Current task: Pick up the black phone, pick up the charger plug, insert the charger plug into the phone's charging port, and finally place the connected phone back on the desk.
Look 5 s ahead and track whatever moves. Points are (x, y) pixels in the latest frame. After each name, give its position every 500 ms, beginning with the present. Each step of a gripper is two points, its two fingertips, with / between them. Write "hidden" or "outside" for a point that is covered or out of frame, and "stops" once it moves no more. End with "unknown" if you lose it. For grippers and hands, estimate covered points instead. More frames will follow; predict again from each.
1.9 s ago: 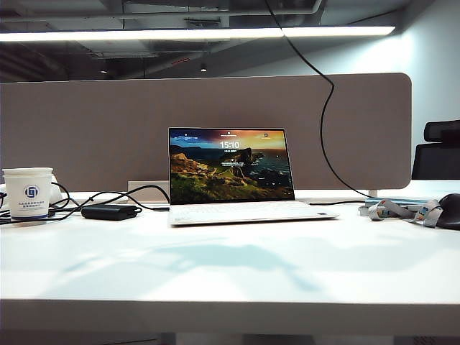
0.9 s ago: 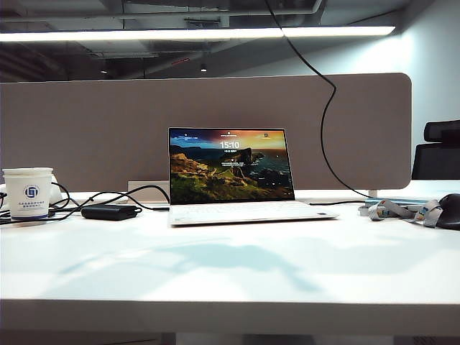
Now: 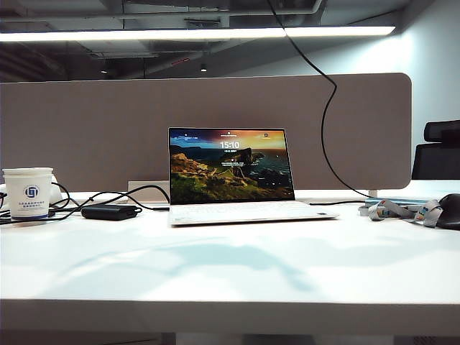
black phone: hidden hidden hidden (205, 3) (202, 4) (195, 6) (170, 49) (198, 124) (218, 195) (211, 216) (206, 226)
charger plug with black cable: hidden hidden hidden hidden hidden hidden (215, 4) (241, 77) (256, 144) (246, 190) (244, 212)
robot's left gripper: outside outside outside outside outside outside (184, 44)/(186, 41) (207, 119)/(209, 116) (228, 191)/(230, 188) (216, 230)/(224, 222) (196, 234)/(224, 219)

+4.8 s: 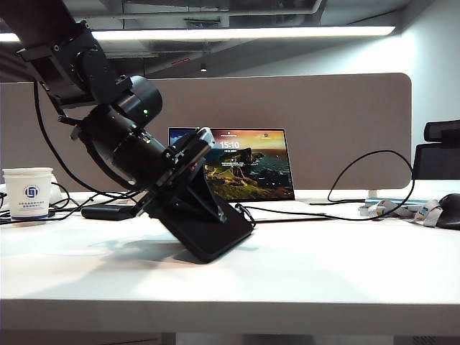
black phone: (206, 221) (207, 234) (208, 243) stops
charger plug with black cable: (239, 208) (251, 218) (259, 224) stops
robot's left gripper: (211, 228)/(220, 222) (189, 222)/(220, 206) (164, 88)/(165, 88) outside outside outside outside outside outside outside outside

